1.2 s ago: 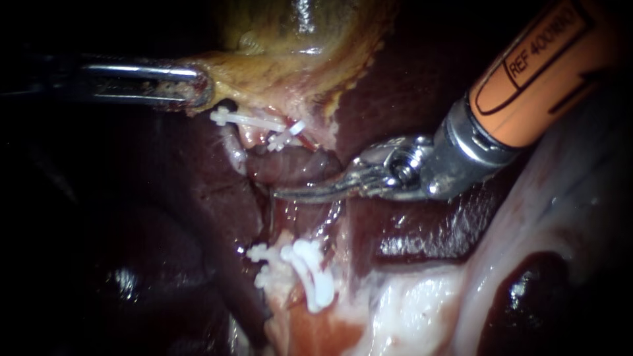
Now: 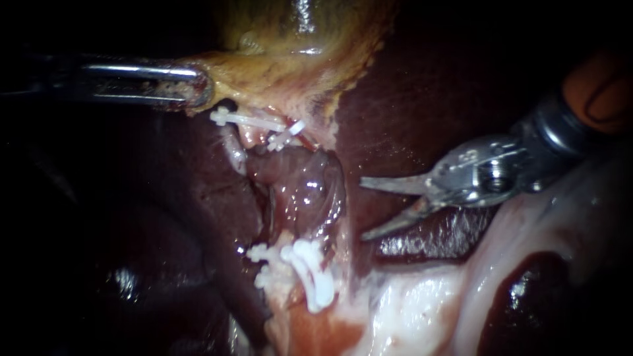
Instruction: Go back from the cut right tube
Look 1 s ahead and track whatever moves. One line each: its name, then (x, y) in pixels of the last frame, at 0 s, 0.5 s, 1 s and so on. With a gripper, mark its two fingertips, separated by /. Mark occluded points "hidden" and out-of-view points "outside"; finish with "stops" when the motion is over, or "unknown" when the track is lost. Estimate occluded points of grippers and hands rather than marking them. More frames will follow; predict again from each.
left gripper: (213, 85)/(211, 96) (230, 98)/(227, 109) (254, 112)/(251, 123)
right gripper: (360, 182)/(362, 237) (401, 177)/(402, 235) (408, 176)/(409, 233)

